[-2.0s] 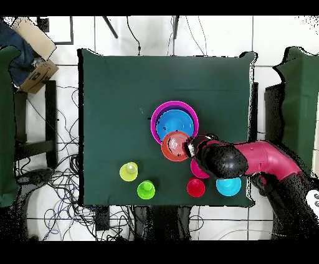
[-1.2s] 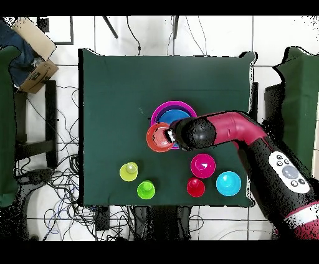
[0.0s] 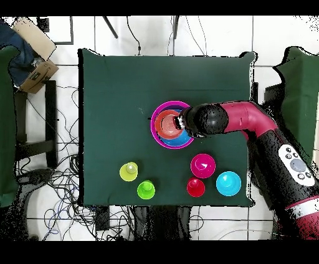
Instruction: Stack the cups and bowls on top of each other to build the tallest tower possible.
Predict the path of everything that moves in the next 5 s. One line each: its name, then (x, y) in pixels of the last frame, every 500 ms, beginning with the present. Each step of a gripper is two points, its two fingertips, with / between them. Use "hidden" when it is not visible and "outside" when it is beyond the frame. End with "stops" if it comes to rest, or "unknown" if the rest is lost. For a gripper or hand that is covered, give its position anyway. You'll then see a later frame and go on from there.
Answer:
orange bowl: (169, 125) (171, 125) (176, 129) stops
gripper: (182, 116)/(182, 116) (185, 117)/(185, 117) (182, 119)/(191, 116) (182, 120)/(191, 116) (184, 126)/(194, 123) (193, 124)/(203, 121) (217, 126)/(228, 124) (220, 126)/(230, 123) (212, 127)/(222, 123) (207, 129)/(217, 125) (209, 129)/(213, 128)

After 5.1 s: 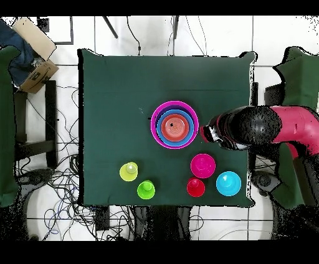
gripper: (211, 129)/(211, 129) (211, 129)/(211, 129) (206, 131)/(216, 127) (206, 131)/(216, 127) (207, 130)/(217, 126) (205, 130)/(215, 126) (205, 132)/(215, 128) (211, 135)/(220, 131) (209, 138)/(219, 134) (205, 139)/(214, 135) (202, 140)/(210, 136)

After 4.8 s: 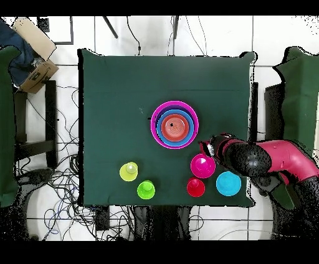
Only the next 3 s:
gripper: (202, 140)/(211, 136) (205, 142)/(214, 137) (209, 143)/(219, 139) (192, 140)/(200, 135) (176, 132)/(184, 126) (180, 128)/(189, 123) (185, 126)/(193, 121)

